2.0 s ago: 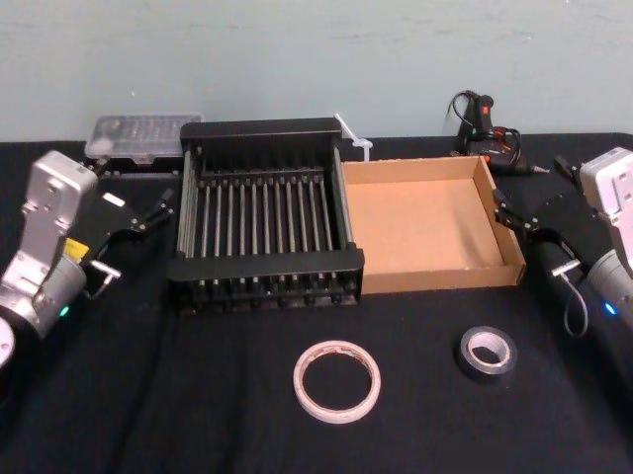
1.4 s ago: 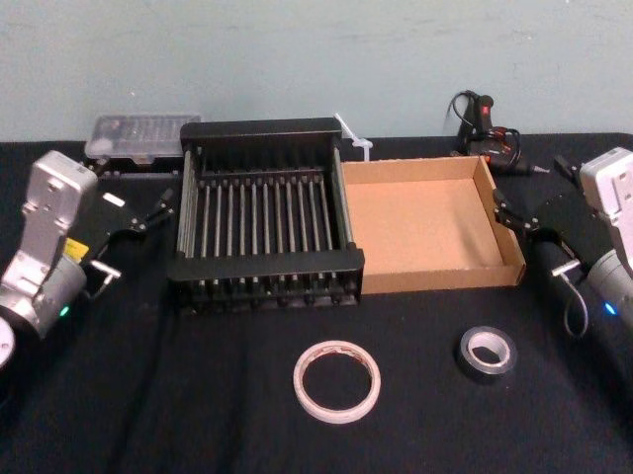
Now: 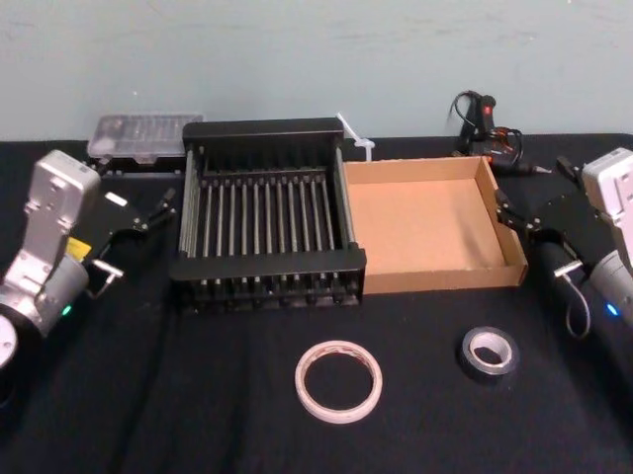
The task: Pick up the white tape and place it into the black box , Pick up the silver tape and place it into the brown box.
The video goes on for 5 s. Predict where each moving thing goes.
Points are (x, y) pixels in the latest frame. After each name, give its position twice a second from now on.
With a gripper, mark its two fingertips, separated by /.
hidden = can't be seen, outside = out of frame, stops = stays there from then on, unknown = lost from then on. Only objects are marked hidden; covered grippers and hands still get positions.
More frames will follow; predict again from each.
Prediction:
robot's right gripper: (502, 191)/(560, 162) (502, 191)/(560, 162) (510, 199)/(569, 173) (509, 227)/(567, 198) (515, 263)/(571, 231) (513, 306)/(565, 276) (506, 346)/(555, 318) (502, 350)/(550, 324) (492, 349)/(540, 324) (488, 343)/(535, 317) (486, 341)/(534, 316)

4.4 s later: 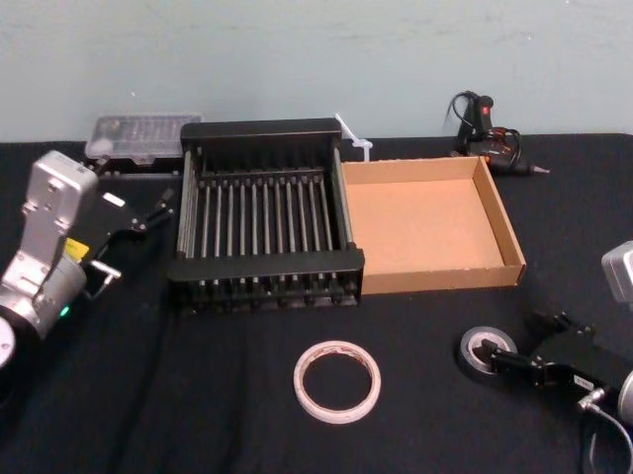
silver tape roll: (489, 355) (489, 355) (489, 355) (489, 355) (488, 354) (489, 352) (496, 350) (496, 350) (492, 346) (495, 331) (495, 310)
robot's right gripper: (488, 344)/(535, 318) (487, 341)/(535, 316) (484, 340)/(531, 315) (484, 342)/(532, 317) (486, 340)/(530, 317) (496, 334)/(519, 322) (506, 331)/(514, 327) (506, 331)/(514, 327) (500, 326)/(508, 322) (503, 313)/(511, 309) (508, 287)/(516, 284)

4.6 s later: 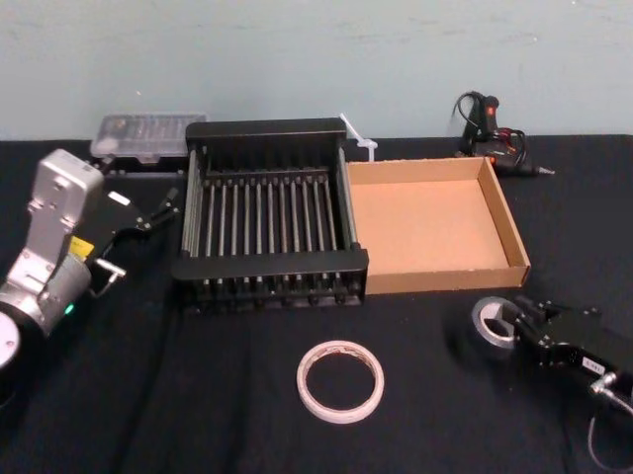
silver tape roll: (497, 328) (494, 306) (492, 283) (479, 261) (466, 239) (455, 226) (449, 227) (443, 227) stops
robot's right gripper: (505, 307)/(513, 303) (508, 284)/(516, 280) (503, 264)/(511, 261) (494, 238)/(502, 236) (480, 219)/(488, 216) (471, 206)/(479, 204) (463, 196)/(471, 194) (459, 190)/(467, 188) (452, 191)/(472, 186) (442, 194)/(483, 183) (440, 197)/(485, 184)

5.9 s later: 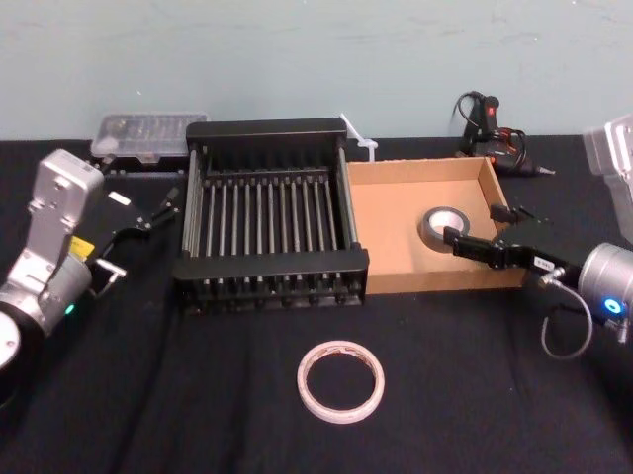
robot's right gripper: (445, 230)/(489, 211) (446, 255)/(490, 233) (427, 285)/(469, 255) (406, 306)/(446, 271) (383, 322)/(421, 285) (361, 341)/(398, 301) (351, 357)/(387, 313) (344, 367)/(379, 323) (342, 368)/(377, 325) (342, 368)/(377, 326) (349, 359)/(370, 334)

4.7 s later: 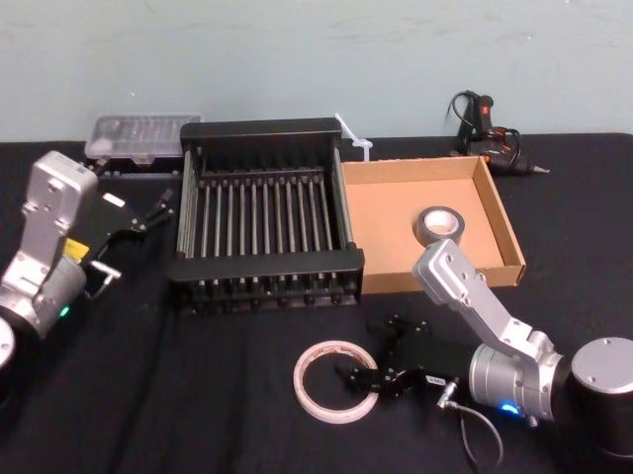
white tape roll: (338, 382) (339, 382) (347, 383) (350, 374) (353, 364) (355, 349) (367, 318) (383, 279) (384, 247) (357, 220) (329, 205)
robot's right gripper: (344, 365)/(374, 328) (353, 355)/(367, 338) (361, 349)/(365, 344) (360, 348)/(364, 342) (364, 334)/(368, 329) (363, 316)/(367, 310) (378, 280)/(382, 275) (402, 247)/(407, 243) (406, 217)/(411, 214) (376, 192)/(381, 188) (343, 167)/(348, 164)

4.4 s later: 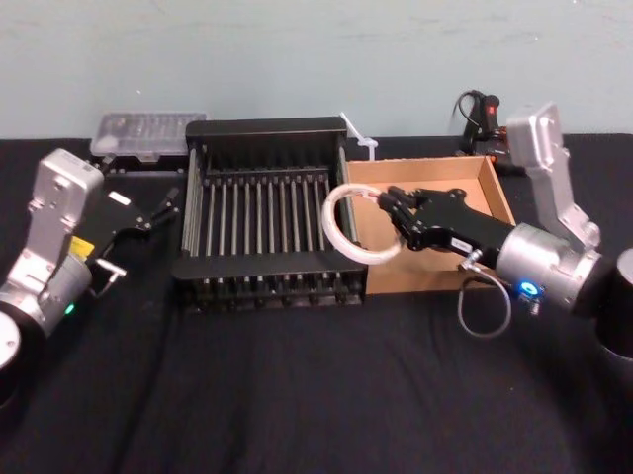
white tape roll: (363, 223) (334, 208) (306, 194) (282, 183) (275, 189) (271, 224) (272, 227) stops
robot's right gripper: (381, 196)/(386, 193) (348, 171)/(353, 168) (322, 155)/(326, 151) (299, 154)/(304, 151) (286, 155)/(291, 152) (284, 156)/(293, 149) (273, 163)/(301, 141) (281, 170)/(322, 141) (303, 161)/(347, 134) (329, 164)/(376, 138) (352, 170)/(402, 145)

